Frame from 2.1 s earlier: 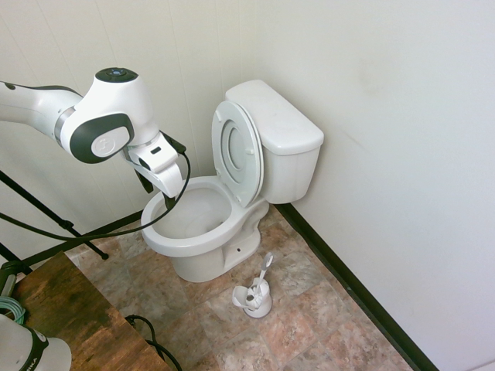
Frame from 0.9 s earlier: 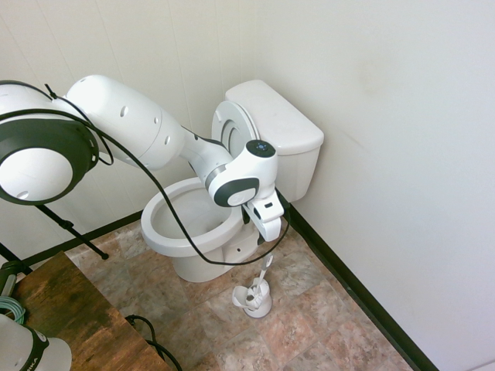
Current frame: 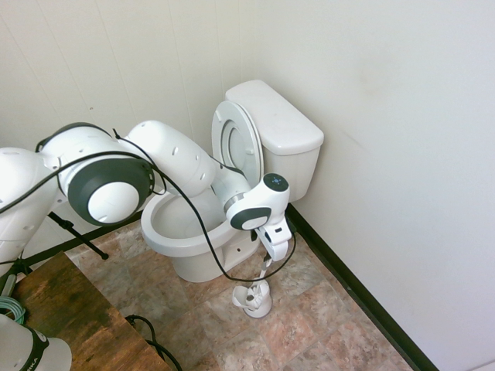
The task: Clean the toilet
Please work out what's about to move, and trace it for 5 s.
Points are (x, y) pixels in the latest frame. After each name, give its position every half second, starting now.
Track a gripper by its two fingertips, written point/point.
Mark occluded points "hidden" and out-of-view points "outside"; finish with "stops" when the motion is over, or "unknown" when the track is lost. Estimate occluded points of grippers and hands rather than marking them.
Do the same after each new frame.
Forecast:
white toilet brush: (259, 281) (259, 281) (259, 281) (259, 281) (259, 281) (259, 281) (258, 282) (254, 287) (251, 287) (246, 274) (223, 243)
robot gripper: (253, 241)/(265, 261) (258, 247)/(269, 267) (260, 251)/(272, 270) (261, 254)/(273, 274) (261, 255)/(271, 270) (263, 258)/(269, 266) (261, 263)/(265, 268) (251, 272)/(254, 276) (244, 271)/(247, 275) (236, 253)/(240, 258) (209, 218)/(213, 221)

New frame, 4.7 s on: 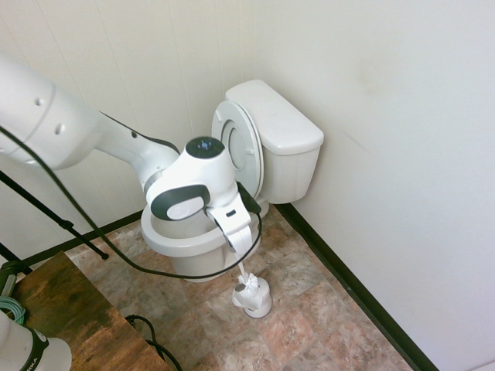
white toilet brush: (244, 268) (212, 231) (184, 197) (180, 186) (182, 178) (193, 180) (198, 183) (196, 191) (191, 200) (191, 207) (208, 208)
robot gripper: (233, 246)/(237, 250) (197, 204)/(201, 207) (166, 166)/(170, 168) (163, 156)/(167, 158) (166, 149)/(171, 151) (180, 151)/(185, 153) (187, 153)/(192, 155) (186, 161)/(191, 163) (181, 170)/(186, 172) (182, 178)/(187, 180) (207, 179)/(211, 181)

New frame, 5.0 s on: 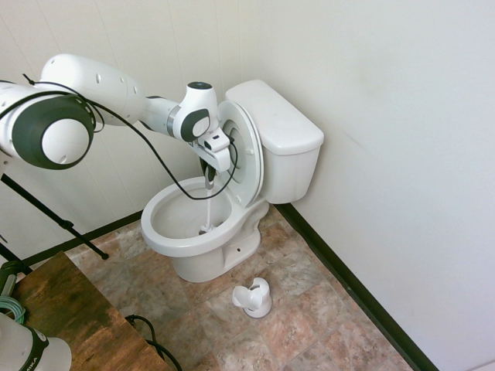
white toilet brush: (208, 208) (216, 198) (210, 186) (201, 173) (201, 163) (213, 170) (220, 206) (232, 231) (243, 253) (250, 269) (251, 274)
robot gripper: (207, 179)/(211, 181) (216, 167)/(221, 168) (209, 153)/(214, 155) (199, 138)/(203, 140) (197, 122)/(201, 124) (206, 129)/(210, 132) (212, 176)/(217, 179) (227, 205)/(231, 209) (243, 230)/(247, 235) (255, 245)/(258, 249) (258, 250)/(261, 255)

